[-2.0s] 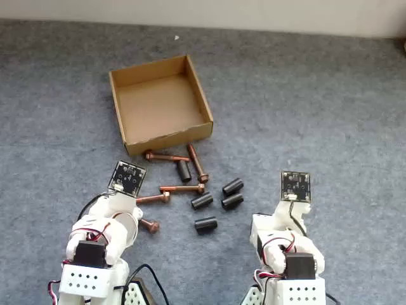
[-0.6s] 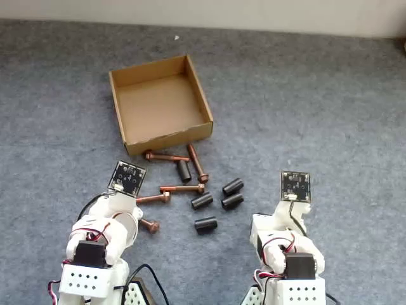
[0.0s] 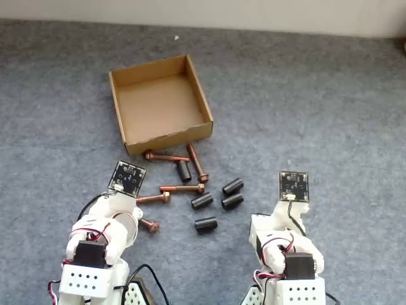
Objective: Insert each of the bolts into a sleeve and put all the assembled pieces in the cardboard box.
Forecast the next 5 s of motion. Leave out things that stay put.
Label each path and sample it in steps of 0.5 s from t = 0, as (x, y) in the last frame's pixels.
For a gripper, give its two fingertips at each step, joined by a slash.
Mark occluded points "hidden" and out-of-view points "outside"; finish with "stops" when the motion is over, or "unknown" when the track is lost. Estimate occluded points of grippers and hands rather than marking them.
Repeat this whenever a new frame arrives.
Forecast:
black sleeve: (232, 201) (232, 201) (232, 201) (232, 201) hidden hidden hidden hidden hidden (239, 187) (249, 182)
left gripper: (119, 208)/(125, 210) (98, 204)/(105, 205) (96, 205)/(103, 206) (96, 205)/(103, 207) (96, 205)/(103, 207) (96, 205)/(103, 207) (96, 205)/(103, 207) (96, 205)/(103, 206) (95, 204)/(102, 206) (89, 186)/(100, 193) (105, 180)/(113, 198)
right gripper: (273, 218)/(280, 218) (266, 215)/(275, 213) (260, 196)/(271, 193) (227, 193)/(243, 183) (224, 199)/(239, 186) (221, 205)/(235, 189) (226, 206)/(235, 193) (228, 207)/(235, 195) (228, 206)/(236, 195) (232, 197)/(242, 191) (245, 185)/(256, 182)

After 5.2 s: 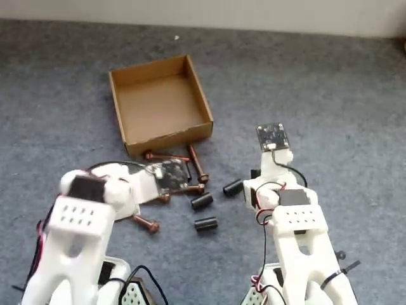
black sleeve: (256, 178) (256, 178) (256, 178) (256, 182) (255, 171) (240, 158) (208, 161) (187, 170) (176, 179) (178, 176) (181, 173)
copper bolt: (139, 220) (139, 220) hidden hidden hidden (137, 154) (145, 155) (154, 157) (160, 157) (164, 159) (169, 160)
left gripper: (119, 184)/(123, 206) (135, 203)/(134, 223) (142, 214)/(139, 226) (140, 208)/(139, 215) (139, 179)/(145, 185) (134, 151)/(147, 155) (136, 144)/(153, 146) (141, 146)/(161, 147) (145, 147)/(166, 147) (147, 149)/(168, 149) (152, 151)/(176, 153)
right gripper: (251, 180)/(263, 179) (251, 180)/(263, 179) (251, 180)/(263, 179) (251, 184)/(263, 182) (248, 176)/(261, 173) (231, 164)/(247, 159) (198, 162)/(216, 159) (177, 172)/(193, 166) (168, 187)/(180, 172) (170, 184)/(180, 167) (173, 182)/(182, 163)

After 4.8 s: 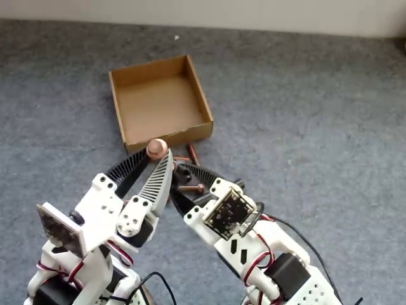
black sleeve: (180, 174) (182, 172) (189, 170) (216, 160) (199, 124) hidden hidden (174, 123) (166, 132) stops
copper bolt: (166, 159) (174, 163) (188, 168) (216, 159) (199, 121) hidden hidden (172, 122) (163, 132) (160, 135) (160, 135)
left gripper: (149, 149)/(169, 150) (151, 153)/(181, 158) (129, 158)/(161, 167) (71, 176)/(90, 173) (74, 183)/(91, 180) stops
right gripper: (171, 182)/(180, 164) (175, 182)/(185, 161) (179, 177)/(192, 158) (207, 163)/(221, 152) (191, 130)/(206, 119) (167, 112)/(181, 104) (174, 119)/(191, 110) (181, 126)/(201, 116) (210, 134)/(232, 128) (226, 167)/(248, 169) (228, 180)/(247, 187)

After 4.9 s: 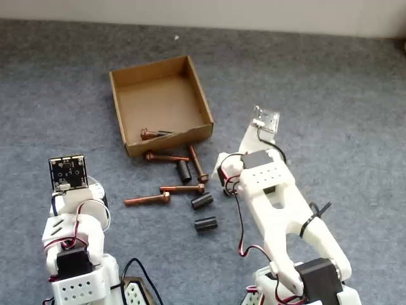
black sleeve: (233, 186) hidden hidden hidden hidden hidden hidden hidden hidden (220, 163) (197, 178)
copper bolt: (148, 200) (148, 200) (148, 200) (148, 200) (148, 200) (148, 200) hidden hidden hidden (138, 137) (150, 133)
left gripper: (74, 183)/(91, 180) (79, 181)/(97, 180) (84, 178)/(103, 180) (89, 176)/(110, 180) (114, 181)/(130, 193) (139, 187)/(150, 206) (145, 191)/(151, 204) (148, 189)/(151, 196) (139, 155)/(148, 161) (132, 126)/(147, 128) (138, 119)/(154, 120)
right gripper: (226, 181)/(246, 187) (236, 178)/(252, 184) (245, 175)/(259, 181) (255, 172)/(266, 177) (259, 170)/(270, 176) (263, 168)/(273, 175) (263, 168)/(273, 175) (260, 163)/(271, 169) (239, 150)/(254, 152) (211, 165)/(227, 160) (187, 181)/(203, 170)

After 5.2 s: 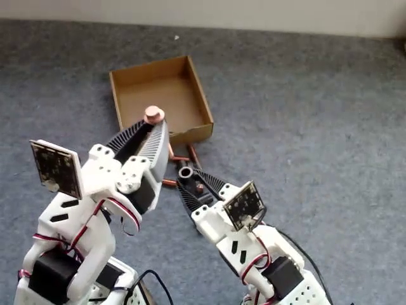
black sleeve: (188, 179) (186, 179) (184, 179) (182, 181) (184, 180) (184, 156) (178, 117) hidden hidden (174, 114) (174, 114)
copper bolt: (162, 135) (181, 148) (175, 149) (171, 157) (182, 170) (184, 155) (177, 115) (176, 114) stops
left gripper: (147, 119)/(164, 121) (170, 133)/(186, 136) (162, 132)/(178, 135) (159, 144)/(176, 147) (163, 156)/(186, 170) (134, 173)/(161, 182) (82, 188)/(112, 179) (83, 189)/(112, 179) stops
right gripper: (178, 183)/(193, 168) (176, 187)/(190, 168) (174, 186)/(187, 168) (172, 188)/(184, 169) (177, 188)/(191, 169) (174, 159)/(191, 144) (162, 112)/(181, 105) (167, 133)/(185, 125) (171, 155)/(189, 145) (171, 172)/(189, 161) (176, 175)/(190, 166)

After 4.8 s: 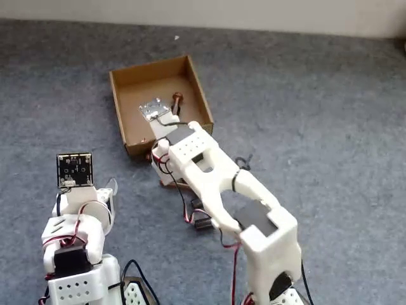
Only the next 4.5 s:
black sleeve: hidden hidden hidden (239, 163) (271, 156) (290, 156) (290, 156) (290, 156) (284, 147) (232, 158)
copper bolt: (183, 186) (183, 197) (183, 197) (183, 197) (183, 197) (183, 197) (185, 197) hidden hidden hidden
black sleeve: (202, 201) (204, 205) (204, 205) (204, 205) (204, 205) (204, 205) (208, 205) (213, 203) stops
left gripper: (85, 190)/(114, 180) (86, 191)/(114, 182) (96, 185)/(123, 186) (105, 178)/(132, 190) (142, 177)/(159, 201) (174, 177)/(182, 202) (185, 185)/(193, 206) (196, 191)/(199, 199) (176, 159)/(181, 167) (160, 144)/(173, 149)
right gripper: (174, 175)/(191, 165) (178, 173)/(189, 168) (205, 170)/(217, 165) (232, 166)/(246, 163) (262, 156)/(278, 158) (281, 154)/(296, 161) (281, 154)/(296, 161) (281, 154)/(296, 161) (275, 147)/(291, 151) (223, 158)/(240, 156)

